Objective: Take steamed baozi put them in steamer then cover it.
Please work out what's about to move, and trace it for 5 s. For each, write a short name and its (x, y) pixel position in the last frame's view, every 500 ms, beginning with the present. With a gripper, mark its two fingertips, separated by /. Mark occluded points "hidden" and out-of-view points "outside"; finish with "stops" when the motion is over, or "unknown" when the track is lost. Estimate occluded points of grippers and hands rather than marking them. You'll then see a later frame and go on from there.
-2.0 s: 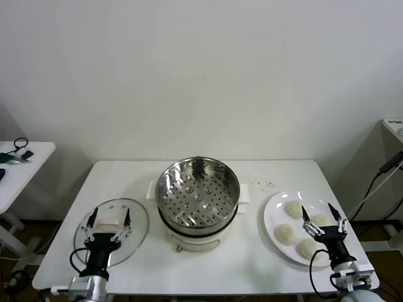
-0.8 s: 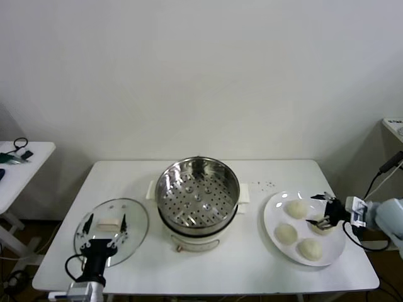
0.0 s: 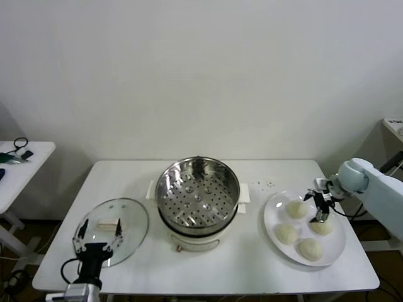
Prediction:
white baozi: (296, 209) (296, 209) (295, 208) (293, 201) (277, 177) (245, 153) (212, 160) (202, 176) (201, 181) stops
robot's left gripper: (87, 220)/(118, 220) (88, 220)/(118, 220) (87, 220)/(117, 220) (85, 221)/(115, 221) (86, 223)/(116, 223) (86, 224)/(116, 224) (85, 225)/(116, 225) (86, 225)/(116, 226) (86, 228)/(116, 228) (85, 229)/(115, 228) (88, 225)/(119, 224)
robot's right gripper: (302, 201)/(307, 222) (295, 198)/(301, 218) (293, 200)/(299, 217) (291, 196)/(297, 211) (268, 163)/(279, 178) (225, 146)/(242, 157) (194, 163)/(213, 167) (192, 179)/(211, 180) (189, 182)/(211, 183) (194, 171)/(217, 174) (227, 154)/(245, 172)

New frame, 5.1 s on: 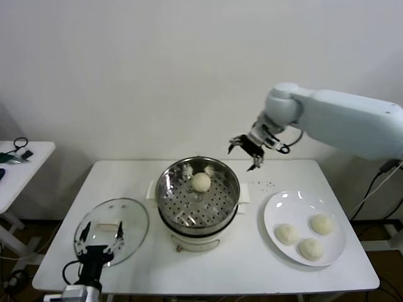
white baozi: (286, 234) (286, 234) (286, 234) (286, 234) (284, 229) (274, 205) (264, 181) (246, 160) (201, 165) (182, 187) (180, 199)
robot's left gripper: (89, 224)/(119, 223) (89, 224)/(120, 224) (88, 228)/(118, 227) (88, 229)/(118, 228) (88, 229)/(118, 228) (86, 231)/(117, 228) (89, 229)/(119, 227) (95, 228)/(125, 227) (97, 227)/(127, 227) (99, 230)/(128, 229) (101, 228)/(130, 228)
robot's right gripper: (237, 155)/(252, 175) (277, 185)/(284, 209) (287, 214)/(294, 237) (286, 223)/(293, 246) (282, 224)/(288, 245) (284, 222)/(290, 241) (278, 184)/(283, 203) (235, 148)/(238, 167) (192, 160)/(196, 178) (178, 184)/(182, 203) (177, 193)/(181, 212)

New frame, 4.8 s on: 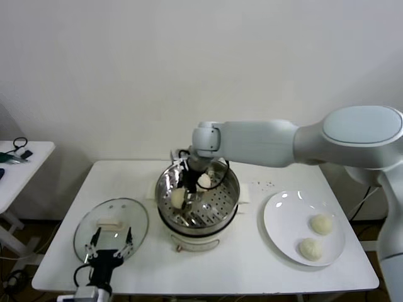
white baozi: (310, 249) (310, 249) (310, 249) (310, 249) (310, 249) (310, 249) (310, 249) (302, 234) (287, 209) (272, 184) (247, 191)
robot's left gripper: (100, 229)/(129, 228) (101, 228)/(130, 227) (101, 227)/(130, 227) (100, 226)/(128, 225) (97, 229)/(126, 228) (99, 232)/(128, 230) (99, 234)/(128, 233) (98, 235)/(127, 234) (98, 236)/(127, 235) (100, 238)/(129, 238) (96, 239)/(126, 239)
robot's right gripper: (178, 192)/(182, 210) (178, 190)/(183, 212) (196, 175)/(202, 196) (243, 175)/(252, 198) (283, 201)/(293, 225) (302, 224)/(314, 249) (305, 237)/(316, 262) (305, 239)/(313, 258) (297, 221)/(309, 238) (265, 178)/(282, 189) (219, 178)/(239, 181)

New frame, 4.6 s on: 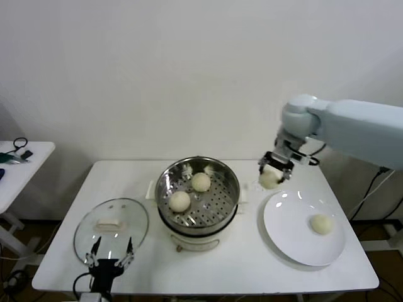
white baozi: (269, 179) (242, 194) (214, 209) (203, 216) stops
robot's left gripper: (100, 238)/(129, 238) (95, 240)/(125, 240) (92, 241)/(122, 241) (93, 241)/(123, 241) (95, 242)/(124, 241) (98, 236)/(127, 236) (97, 230)/(127, 230) (97, 230)/(127, 230) (98, 232)/(128, 232) stops
robot's right gripper: (255, 175)/(273, 184) (212, 182)/(232, 184) (193, 211)/(214, 210) (189, 221)/(214, 219) (194, 204)/(221, 203) (226, 174)/(247, 191) (276, 182)/(285, 205) (310, 206)/(317, 230) (321, 213)/(329, 235) (318, 213)/(325, 235) (317, 215)/(325, 234)

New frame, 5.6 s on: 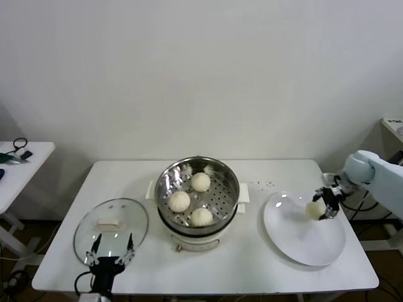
white baozi: (315, 211) (279, 168) (249, 170) (218, 176) (217, 191) (220, 195) stops
robot's left gripper: (100, 235)/(129, 234) (107, 234)/(136, 234) (107, 238)/(136, 238) (106, 237)/(134, 237) (105, 237)/(134, 236) (106, 237)/(134, 237) (106, 237)/(134, 237) (104, 234)/(133, 234) (100, 229)/(130, 229) (96, 225)/(126, 226) (92, 215)/(121, 222)
robot's right gripper: (311, 202)/(317, 219) (277, 160)/(281, 177) (235, 149)/(238, 166) (216, 168)/(219, 185) (216, 185)/(219, 202) (219, 187)/(223, 205) (218, 180)/(222, 201) (223, 162)/(225, 184) (231, 143)/(225, 166) (253, 135)/(238, 152) (275, 141)/(255, 154)

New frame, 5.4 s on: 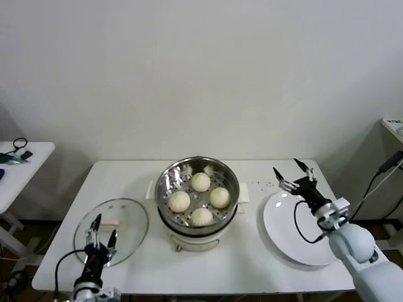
glass lid with cream handle: (111, 233) (111, 233) (111, 233) (111, 233) (111, 233) (100, 231) (89, 228) (90, 210) (112, 199) (148, 193) (184, 186)
robot's left gripper: (100, 215)/(116, 230) (105, 214)/(111, 229) (107, 209)/(109, 224) (107, 204)/(110, 218) (110, 209)/(111, 215) (109, 211)/(110, 213) (92, 206)/(93, 207) (77, 189)/(78, 190) (110, 171)/(111, 173) (156, 163)/(157, 165) (187, 158)/(188, 160)
robot's right gripper: (296, 159)/(275, 167) (306, 176)/(284, 182) (308, 181)/(285, 187) (307, 186)/(284, 191) (303, 188)/(280, 194) (301, 187)/(279, 194) (304, 184)/(282, 191) (302, 184)/(280, 191) stops

